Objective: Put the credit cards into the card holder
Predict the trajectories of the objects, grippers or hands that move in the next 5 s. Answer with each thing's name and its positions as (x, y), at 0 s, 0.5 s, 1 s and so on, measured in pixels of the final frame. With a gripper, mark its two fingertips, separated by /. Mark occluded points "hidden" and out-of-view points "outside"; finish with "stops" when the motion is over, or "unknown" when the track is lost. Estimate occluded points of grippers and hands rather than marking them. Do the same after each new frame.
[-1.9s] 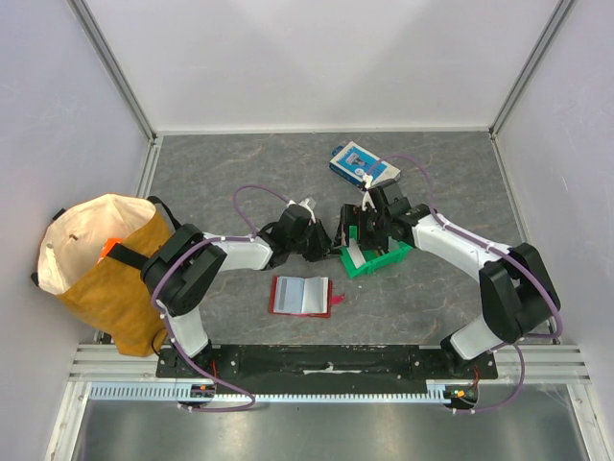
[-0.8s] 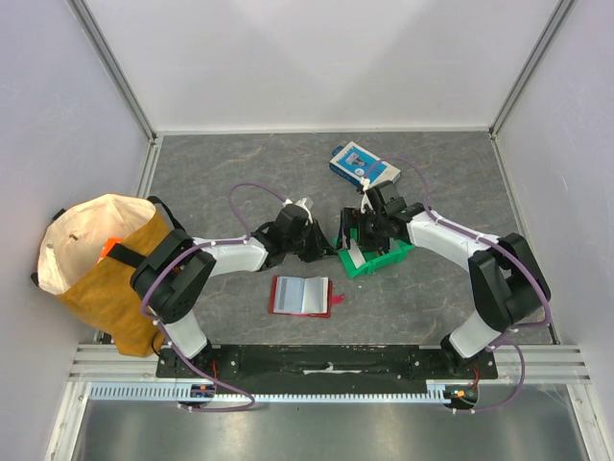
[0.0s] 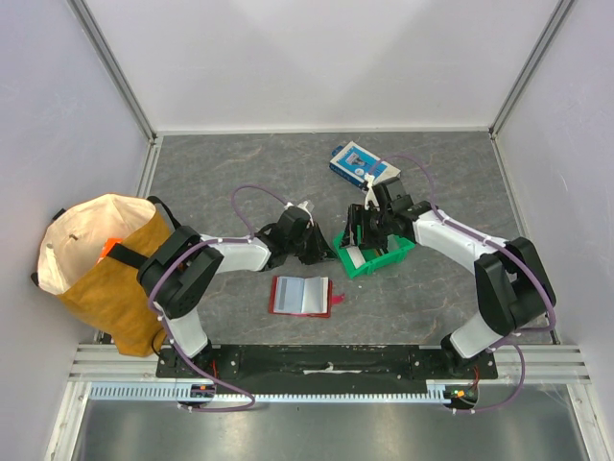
robot's right gripper: (341, 246)/(358, 247) (347, 245)/(356, 246) (349, 246)/(356, 246) (347, 242)/(371, 244) (340, 251)/(362, 253) (342, 249)/(360, 251) (349, 249)/(359, 249) (352, 248)/(357, 248) (353, 247)/(357, 248) (355, 246)/(357, 246) (361, 245)/(361, 245)

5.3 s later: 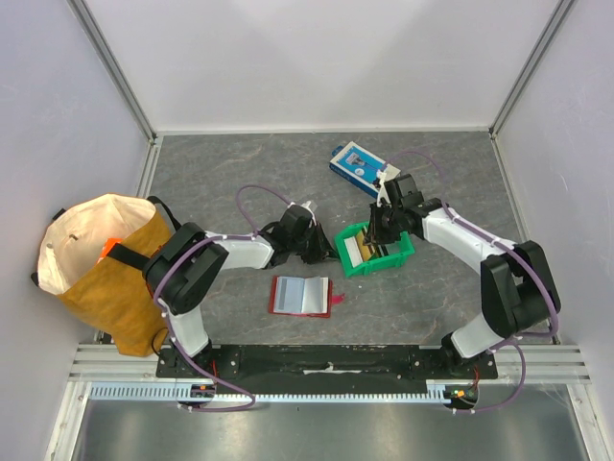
gold credit card with black stripe: (366, 245) (350, 250) (322, 264) (317, 291) (316, 291) (316, 292) (313, 290) (311, 293) stops
robot's left gripper: (337, 258)/(338, 257) (321, 248)/(328, 246) (272, 277)/(285, 274) (262, 293)/(276, 289) (273, 295)/(276, 294) stops
robot's right gripper: (365, 243)/(365, 243) (375, 224)/(375, 224) (322, 262)/(322, 262) (318, 289)/(318, 289) (315, 288)/(315, 288) (316, 289)/(316, 289) (313, 287)/(313, 287) (311, 292)/(311, 292) stops

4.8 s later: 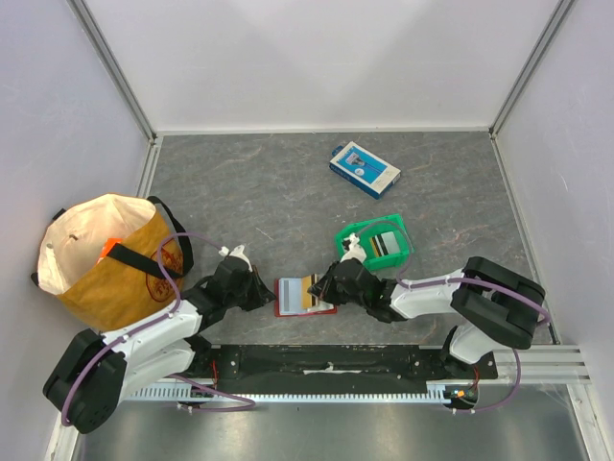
gold credit card with black stripe: (310, 292) (306, 294) (300, 293) (304, 295) (301, 295) (295, 296) stops
robot's right gripper: (310, 290)/(310, 290) (305, 293)/(305, 293) (301, 291)/(302, 292) (304, 290)/(315, 291) (301, 293)/(312, 293) (291, 295)/(300, 295) (305, 256)/(325, 254) (344, 242)/(366, 242) (339, 248)/(361, 249) (341, 247)/(358, 248) (346, 245)/(356, 246)

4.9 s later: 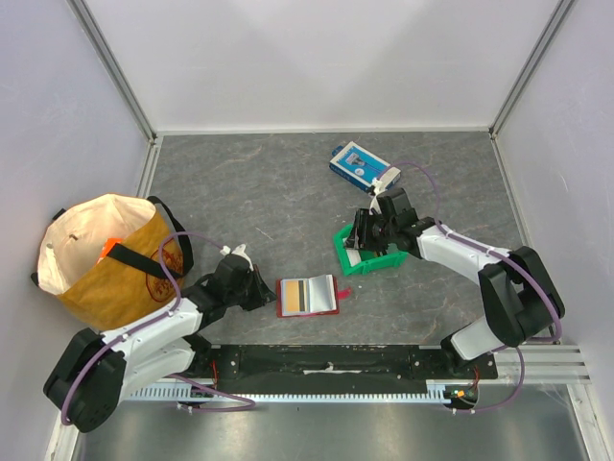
gold credit card with black stripe: hidden hidden (365, 249) (364, 248) (363, 245) (339, 257) (325, 274) (324, 286) stops
robot's left gripper: (277, 298)/(277, 298) (277, 298)/(277, 298) (278, 298)/(278, 298) (278, 298)/(278, 298) (279, 298)/(279, 298) (276, 298)/(279, 297) (272, 299)/(281, 295) (273, 301)/(284, 297) (280, 299)/(290, 296) (282, 301)/(286, 300) (285, 295)/(290, 293)
robot's right gripper: (345, 246)/(356, 247) (352, 244)/(354, 244) (355, 242)/(356, 242) (361, 247)/(362, 247) (365, 241)/(365, 241) (356, 235)/(356, 235) (320, 275)/(320, 275) (327, 283)/(327, 283) stops

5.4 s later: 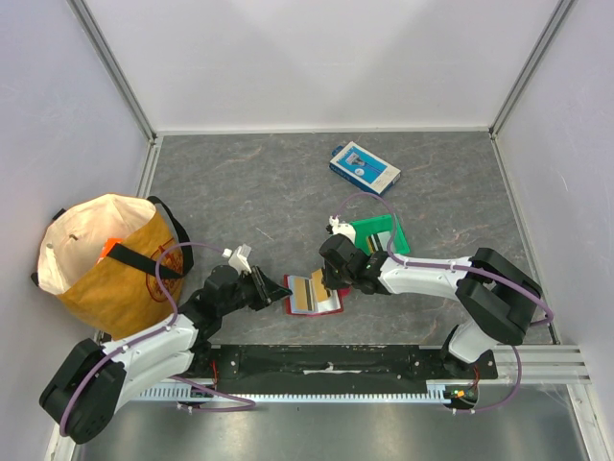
red card holder: (314, 295) (312, 296) (310, 297) (309, 297) (309, 297) (308, 297) (308, 297) (307, 297) (307, 297) (305, 297) (301, 300)
gold credit card with black stripe: (321, 285) (323, 285) (302, 287) hidden hidden hidden hidden hidden hidden hidden (305, 289)
robot's left gripper: (289, 292)/(290, 291) (285, 295)/(285, 295) (283, 296)/(283, 296) (282, 296)/(282, 296) (282, 296)/(282, 296) (282, 294)/(282, 294) (282, 293)/(282, 293) (281, 293)/(281, 293) (280, 293)/(280, 293) (277, 295)/(277, 295) (273, 300)/(273, 300)
robot's right gripper: (325, 281)/(325, 281) (323, 280)/(323, 280) (303, 280)/(303, 280) (288, 283)/(288, 283) (286, 284)/(286, 284) (295, 286)/(295, 286) (296, 282)/(296, 282) (285, 284)/(285, 284) (291, 284)/(291, 284) (310, 280)/(310, 280) (304, 281)/(304, 281)

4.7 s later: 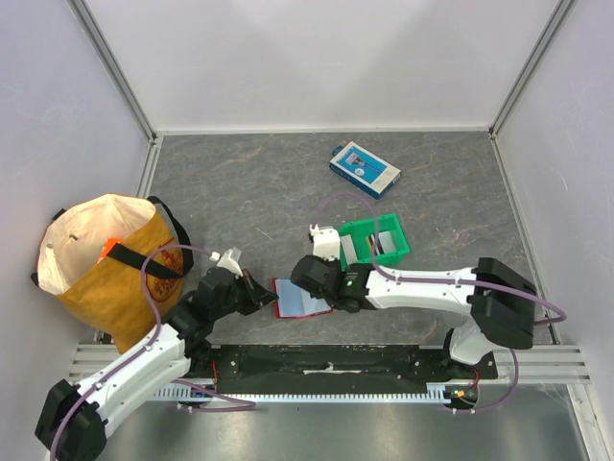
gold credit card with black stripe: hidden (305, 289) (301, 295) (307, 294) (305, 295) (304, 295) (302, 296) (297, 298) (297, 299) (292, 299) (289, 299)
robot's right gripper: (316, 279)/(316, 279) (306, 285)/(306, 285) (302, 291)/(302, 291) (307, 289)/(307, 289) (305, 292)/(305, 292) (305, 294)/(305, 294) (303, 292)/(303, 292) (299, 296)/(299, 296) (296, 296)/(306, 297) (293, 298)/(303, 298) (290, 300)/(295, 300)

